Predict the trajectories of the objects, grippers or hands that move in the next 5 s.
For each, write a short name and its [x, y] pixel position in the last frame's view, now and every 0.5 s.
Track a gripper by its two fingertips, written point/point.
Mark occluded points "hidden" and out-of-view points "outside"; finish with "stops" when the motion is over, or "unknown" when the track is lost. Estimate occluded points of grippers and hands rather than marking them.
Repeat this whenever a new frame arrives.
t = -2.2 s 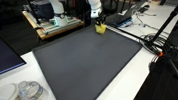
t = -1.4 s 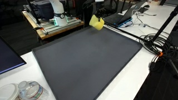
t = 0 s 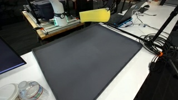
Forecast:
yellow sponge: [95, 16] [95, 25] [96, 31] [96, 37] [100, 46] stops
gripper: [105, 14]/[106, 15] [106, 25]/[106, 25] [106, 31]/[106, 32] [107, 31]/[105, 33] [109, 28]/[106, 33] [110, 25]/[109, 27] [116, 20]/[116, 20] [116, 21]/[116, 21] [121, 23]/[122, 22] [120, 27]/[126, 26] [116, 22]/[122, 22]

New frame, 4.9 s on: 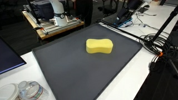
gripper: [116, 23]/[122, 23] [116, 26]/[121, 23] [113, 31]/[116, 24] [111, 39]/[114, 30] [108, 46]/[111, 36] [105, 49]/[109, 40] [103, 50]/[107, 41] [98, 52]/[103, 42] [92, 51]/[98, 41] [87, 53]/[94, 43] [80, 55]/[86, 44]

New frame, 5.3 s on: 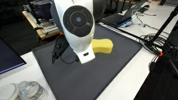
gripper: [78, 57]/[83, 46] [75, 59]/[79, 48] [78, 53]/[84, 43] [77, 47]/[84, 38] [75, 40]/[83, 32] [82, 29]/[87, 23] [83, 26]/[88, 21] [93, 20]/[96, 17] [100, 12]/[103, 11] [107, 10]/[110, 10] [115, 11]/[118, 10]

